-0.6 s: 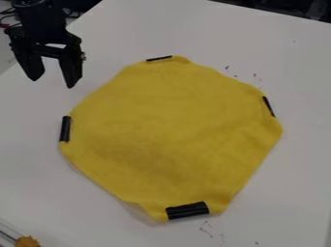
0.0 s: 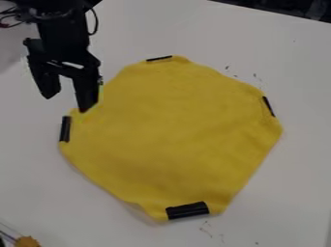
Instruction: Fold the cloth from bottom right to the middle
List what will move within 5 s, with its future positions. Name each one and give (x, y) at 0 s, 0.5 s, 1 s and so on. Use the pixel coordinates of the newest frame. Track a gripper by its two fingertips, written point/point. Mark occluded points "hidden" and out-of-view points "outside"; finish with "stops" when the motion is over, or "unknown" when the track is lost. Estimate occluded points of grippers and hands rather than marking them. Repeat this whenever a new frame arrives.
yellow cloth with black taped corners: (171, 134) (171, 134) (171, 134) (171, 134) (171, 134) (172, 134) (171, 132) (173, 124) (180, 116) (186, 113) (188, 111)
black robot gripper: (49, 97)/(84, 111) (93, 130)/(118, 149) (137, 163)/(153, 187) (173, 192)/(181, 221) (176, 203)/(183, 232) (180, 208)/(185, 229) (180, 204)/(182, 210) (185, 167)/(185, 173) (210, 122)/(211, 128) (230, 103)/(230, 109) (230, 102)/(229, 107)

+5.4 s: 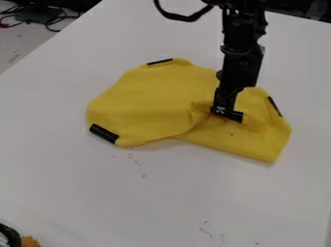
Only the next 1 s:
black robot gripper: (223, 110)/(222, 115) (223, 89)/(219, 104) (200, 80)/(202, 99)

